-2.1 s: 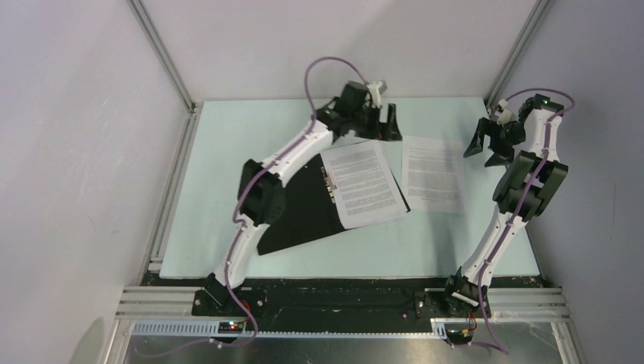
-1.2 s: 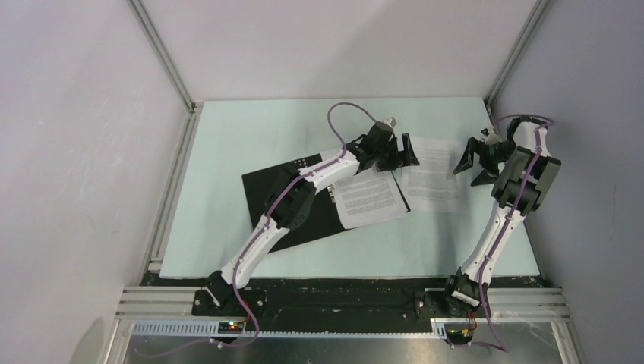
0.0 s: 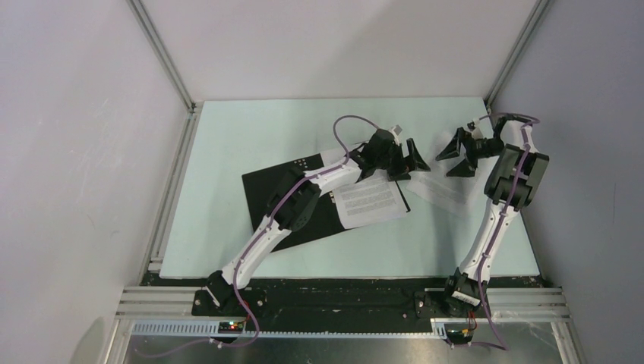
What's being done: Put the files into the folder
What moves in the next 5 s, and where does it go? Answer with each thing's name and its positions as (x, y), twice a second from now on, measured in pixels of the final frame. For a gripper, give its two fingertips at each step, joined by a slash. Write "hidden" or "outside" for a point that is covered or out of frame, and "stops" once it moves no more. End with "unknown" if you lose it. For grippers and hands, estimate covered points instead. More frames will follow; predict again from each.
printed paper sheet: (449, 174) (450, 175) (451, 175) (441, 166) (436, 163) (435, 163) (442, 163) (447, 162) (448, 153) (421, 132) (382, 106)
robot's left gripper: (411, 177)/(429, 170) (407, 178)/(426, 170) (405, 179)/(425, 170) (407, 180)/(427, 172) (419, 175)/(436, 166) (409, 177)/(428, 166) (411, 180)/(426, 169) (412, 182)/(425, 172) (408, 181)/(423, 171) (350, 102)/(367, 98) (275, 130)/(294, 121)
robot's right gripper: (437, 160)/(447, 175) (451, 166)/(462, 181) (467, 177)/(489, 190) (448, 168)/(465, 182) (441, 165)/(454, 180) (436, 171)/(445, 191) (433, 183)/(443, 205) (443, 176)/(448, 198) (459, 174)/(459, 174) (450, 120)/(450, 120) (380, 92)/(380, 92)

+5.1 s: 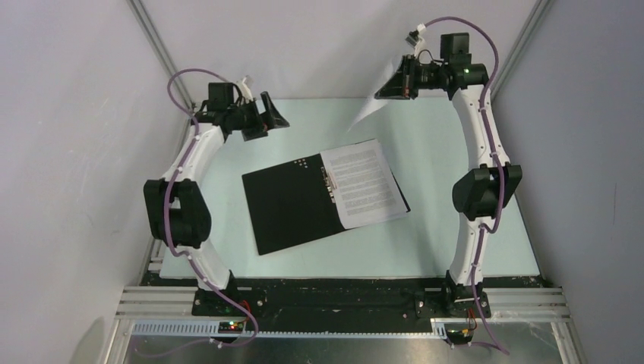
printed paper sheet: (372, 100) (365, 147) (365, 177) (362, 182) stops
robot's left gripper: (269, 133)/(288, 124) (261, 144)/(282, 138) (260, 158)/(282, 151) (261, 161)/(282, 154) (262, 163)/(283, 155) (263, 163)/(284, 155) (262, 164)/(284, 155) (272, 164)/(295, 157) (306, 161)/(324, 156) (321, 166)/(335, 162) (323, 168)/(337, 163)
robot's right gripper: (376, 96)/(376, 96) (388, 159)/(388, 159) (393, 188)/(393, 188) (383, 190)/(383, 190) (378, 194)/(382, 198) (377, 197)/(380, 200) (370, 189)/(389, 200) (390, 183)/(416, 187) (392, 164)/(392, 164) (382, 181)/(382, 181) (380, 186)/(380, 186)

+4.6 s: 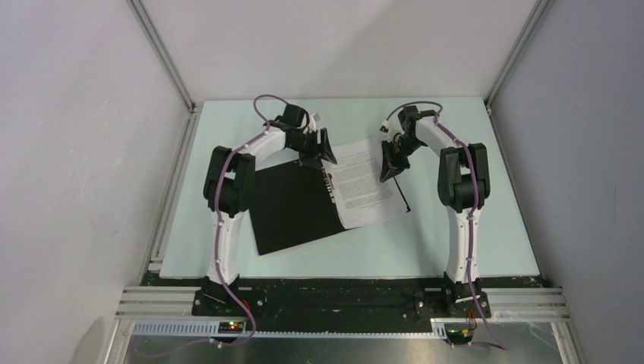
robot's left gripper: (322, 168)/(336, 163) (325, 168)/(339, 162) (331, 171)/(344, 165) (335, 176)/(351, 172) (301, 147)/(316, 139) (314, 180)/(323, 174) (319, 184)/(325, 180) stops
robot's right gripper: (381, 181)/(381, 181) (380, 186)/(380, 186) (380, 186)/(380, 186) (380, 184)/(380, 184) (367, 156)/(376, 158) (339, 178)/(344, 181) (330, 182)/(334, 184) (329, 183)/(334, 186) stops

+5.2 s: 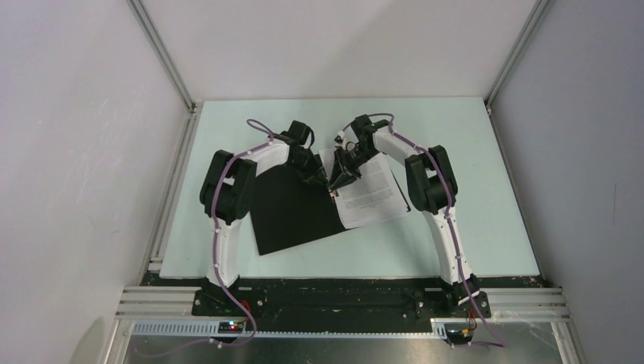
robot's left gripper: (324, 184)/(327, 182) (324, 184)/(327, 182) (324, 184)/(326, 182) (324, 184)/(326, 182) (324, 184)/(326, 182) (324, 184)/(326, 182) (325, 184)/(326, 183) (324, 184)/(328, 180) (293, 137)/(308, 126) (224, 208)/(246, 193) (255, 223)/(271, 206)
robot's right gripper: (328, 189)/(331, 190) (332, 195)/(334, 196) (332, 199)/(335, 200) (335, 201)/(337, 202) (336, 201)/(338, 202) (336, 203)/(339, 204) (335, 204)/(337, 204) (332, 203)/(338, 204) (349, 164)/(362, 168) (404, 151)/(421, 157) (394, 170)/(412, 179)

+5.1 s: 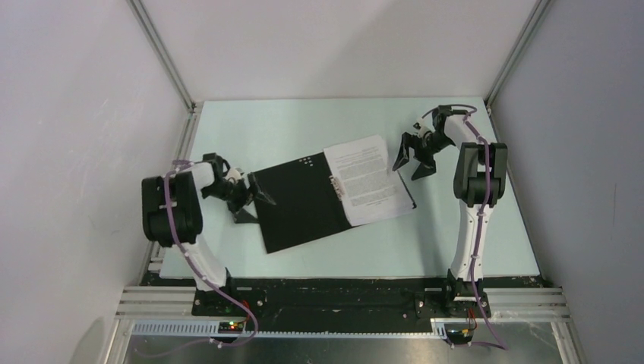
printed paper sheet: (368, 181) (361, 179) (352, 174) (343, 170) (338, 172) (331, 182) (328, 192) (328, 192) (328, 192) (332, 190) (340, 186)
red folder with black interior: (329, 194) (322, 183) (318, 171) (314, 161) (306, 163) (300, 171) (294, 182) (288, 189) (288, 189) (293, 187) (299, 181)
robot's left gripper: (259, 222)/(274, 204) (271, 194)/(284, 180) (284, 149)/(303, 147) (282, 147)/(304, 141) (271, 145)/(293, 136) (255, 146)/(277, 133) (234, 144)/(258, 132) (230, 156)/(256, 146) (193, 210)/(215, 193) (210, 207)/(226, 192) (223, 196)/(238, 182)
robot's right gripper: (393, 170)/(411, 179) (379, 176)/(396, 185) (363, 179)/(380, 187) (360, 177)/(377, 185) stops

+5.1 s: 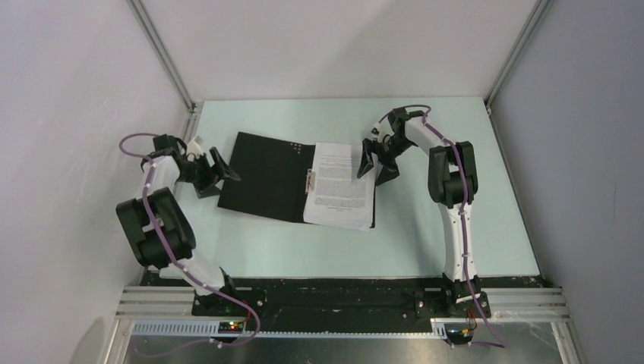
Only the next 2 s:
red folder with black interior: (300, 180) (311, 173) (330, 176) (338, 180) (341, 183)
robot's left gripper: (224, 192)/(239, 179) (257, 159)/(271, 151) (305, 152)/(319, 148) (340, 176)/(358, 175) (325, 145)/(346, 147)
robot's right gripper: (358, 178)/(375, 185) (361, 176)/(378, 184) (369, 169)/(386, 178) (424, 139)/(444, 150) (406, 134)/(431, 135)

